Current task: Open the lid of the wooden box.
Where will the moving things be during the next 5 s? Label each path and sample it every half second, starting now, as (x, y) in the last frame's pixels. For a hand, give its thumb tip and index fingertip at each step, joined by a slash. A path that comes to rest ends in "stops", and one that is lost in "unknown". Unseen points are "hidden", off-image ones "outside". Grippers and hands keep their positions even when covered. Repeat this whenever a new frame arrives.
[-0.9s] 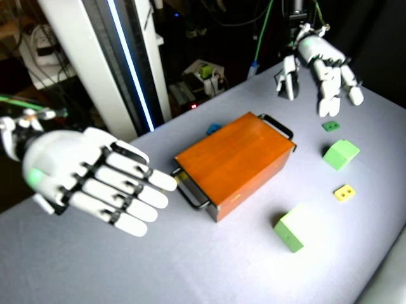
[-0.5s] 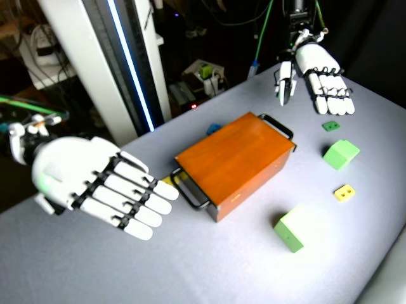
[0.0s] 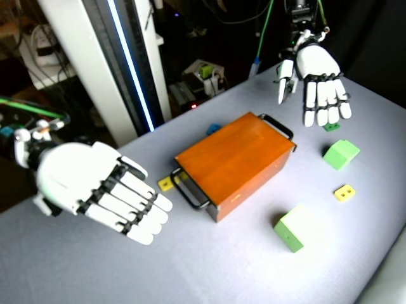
wooden box with hinged lid: (234, 165) (234, 165) (234, 165) (234, 165) (234, 165) (234, 165) (234, 165) (234, 164) (235, 164) (237, 161) (247, 167)
left robot hand: (145, 176)/(170, 207) (141, 182)/(170, 209) (146, 181)/(177, 207) (150, 181)/(184, 206) (155, 182)/(187, 206) (155, 184)/(188, 209) (154, 184)/(188, 209) (155, 182)/(188, 209) (156, 179)/(189, 209) (160, 172)/(195, 195) (164, 169)/(201, 192)
right robot hand: (280, 103)/(308, 125) (273, 107)/(294, 131) (267, 107)/(288, 131) (262, 108)/(282, 132) (261, 110)/(283, 133) (261, 110)/(281, 132) (262, 110)/(281, 132) (260, 110)/(280, 131) (257, 111)/(278, 129) (258, 105)/(279, 123) (266, 103)/(292, 121)

